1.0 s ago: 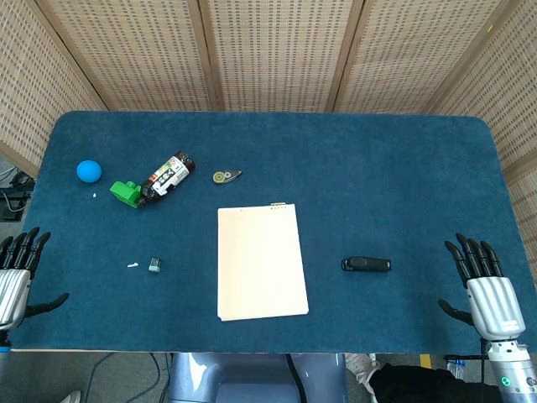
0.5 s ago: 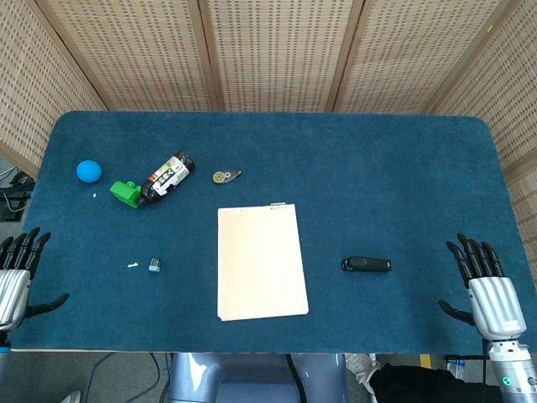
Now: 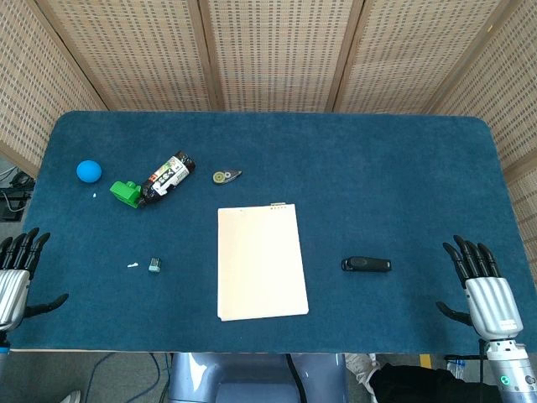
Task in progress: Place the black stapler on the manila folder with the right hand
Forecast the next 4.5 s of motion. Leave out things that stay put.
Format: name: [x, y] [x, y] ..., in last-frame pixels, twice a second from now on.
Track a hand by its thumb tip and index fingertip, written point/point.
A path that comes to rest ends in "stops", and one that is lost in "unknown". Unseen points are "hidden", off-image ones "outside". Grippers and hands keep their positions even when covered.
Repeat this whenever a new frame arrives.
black stapler: [367, 264] [367, 264] [367, 264] [367, 264] [366, 264] [353, 262] [308, 272] [276, 279] [262, 289] [258, 295]
right robot hand: [436, 303]/[444, 243] [407, 291]/[403, 248] [380, 283]/[375, 248] [371, 281]/[365, 249] [368, 275]/[366, 252] [354, 272]/[352, 252] [309, 280]/[304, 259] [275, 287]/[269, 266] [262, 295]/[253, 274] [268, 292]/[254, 259]

